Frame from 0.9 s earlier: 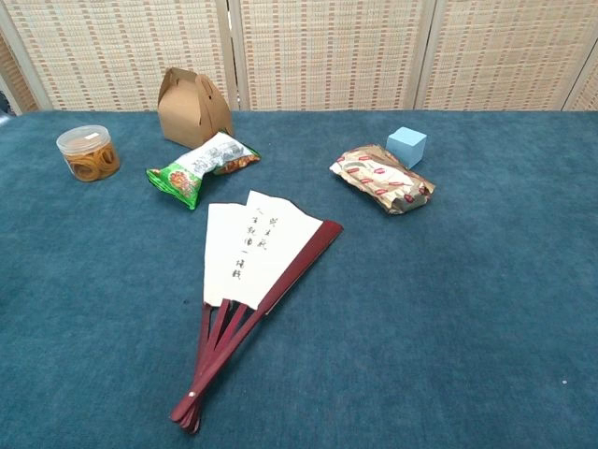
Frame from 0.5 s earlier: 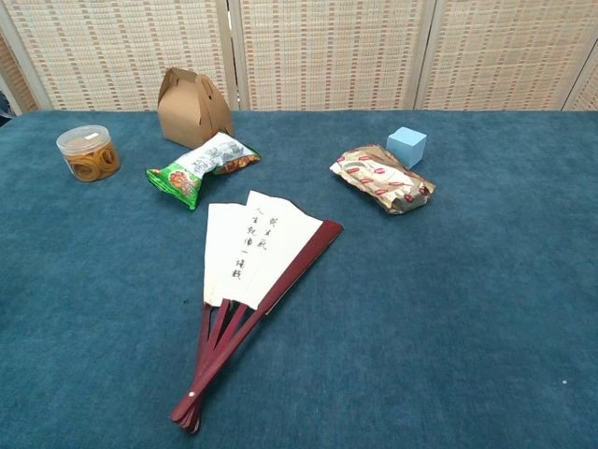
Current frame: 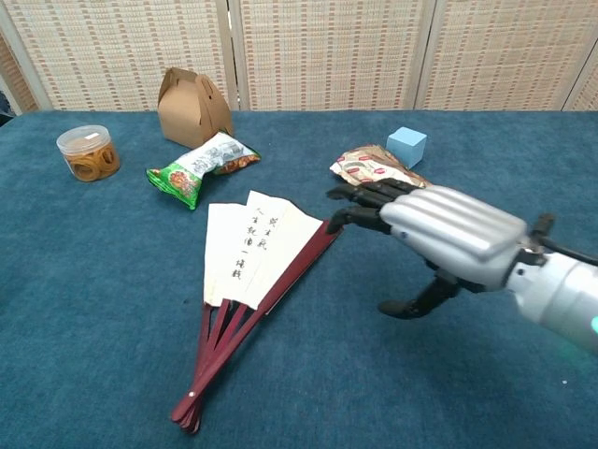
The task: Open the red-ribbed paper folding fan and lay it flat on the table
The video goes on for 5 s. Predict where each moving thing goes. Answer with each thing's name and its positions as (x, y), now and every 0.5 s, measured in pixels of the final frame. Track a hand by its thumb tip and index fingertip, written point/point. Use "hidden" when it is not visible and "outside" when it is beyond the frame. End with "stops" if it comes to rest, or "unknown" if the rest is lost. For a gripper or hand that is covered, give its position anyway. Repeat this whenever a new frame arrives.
red-ribbed paper folding fan: (252, 275) (252, 275) (252, 269) (213, 242) (146, 148) (135, 150) (135, 150) (129, 153) (137, 154) (153, 123) (167, 95)
right robot hand: (381, 308)/(330, 231) (288, 312)/(265, 281) (281, 295)/(265, 271) (250, 246)/(246, 229) (196, 146)/(205, 131) (171, 138)/(180, 120) (152, 131)/(163, 112) (136, 133)/(148, 114) (132, 123)/(145, 103) (159, 75)/(173, 51) (191, 36)/(205, 8)
left robot hand: outside outside outside outside (0, 245)/(21, 208) (56, 216)/(57, 184) (102, 210)/(90, 172) (127, 197)/(115, 161) (128, 188)/(108, 159) (107, 170)/(82, 153) (90, 154)/(65, 139)

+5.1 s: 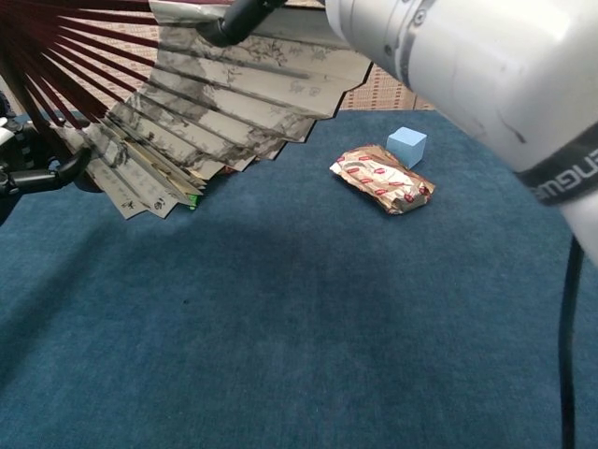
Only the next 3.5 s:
red-ribbed paper folding fan: (170, 90) (212, 85) (260, 79) (281, 76) (257, 104) (336, 199) (400, 237) (420, 273)
right robot hand: (199, 29)/(213, 0) (268, 24)/(281, 1) (315, 11)/(329, 0) (339, 0)/(352, 0) (333, 41)/(343, 36) (452, 194)/(451, 170) (551, 277)/(504, 219) (583, 322)/(551, 262)
left robot hand: (88, 151)/(62, 134) (68, 152)/(50, 127) (59, 151)/(60, 127) (45, 148)/(68, 129) (31, 147)/(54, 115) outside (0, 157)/(18, 124) (0, 164)/(17, 131)

